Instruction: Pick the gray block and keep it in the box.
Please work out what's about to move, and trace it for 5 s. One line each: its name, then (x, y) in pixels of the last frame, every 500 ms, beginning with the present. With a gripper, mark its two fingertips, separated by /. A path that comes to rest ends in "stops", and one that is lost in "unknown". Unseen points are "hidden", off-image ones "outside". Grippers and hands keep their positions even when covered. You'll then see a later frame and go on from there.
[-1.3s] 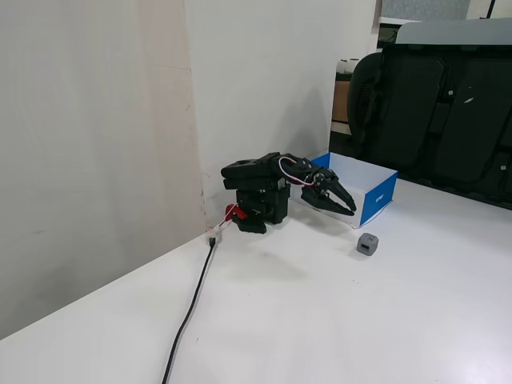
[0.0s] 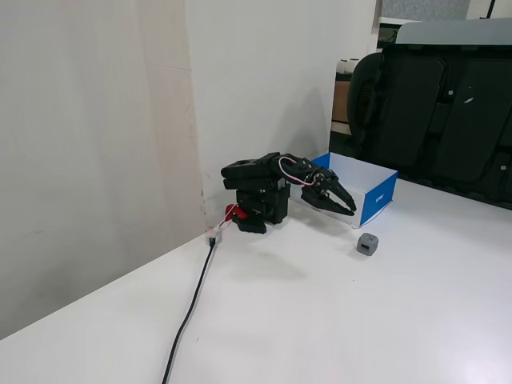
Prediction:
gray block: (367, 244) (367, 244) (367, 244) (367, 244) (367, 244) (367, 237) (365, 199) (364, 162) (361, 144) (356, 139) (362, 158)
black robot gripper: (354, 214)/(356, 210) (352, 192)/(354, 188) (359, 191)/(362, 187) (354, 213)/(371, 211) (351, 233)/(380, 233) (356, 237)/(386, 240) (358, 204)/(382, 200) (361, 171)/(378, 161) (361, 155)/(373, 143) (359, 150)/(367, 140) (361, 167)/(370, 158)

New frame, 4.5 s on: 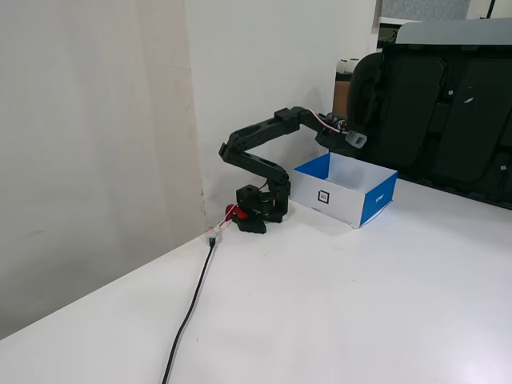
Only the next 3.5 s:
gray block: (356, 139) (362, 158) (368, 178) (374, 193) stops
black robot gripper: (359, 150)/(367, 140) (361, 167)/(370, 158) (359, 153)/(364, 146) (355, 150)/(356, 145) (345, 193)/(347, 188) (341, 217)/(344, 213) (340, 227)/(342, 223) (340, 227)/(342, 223)

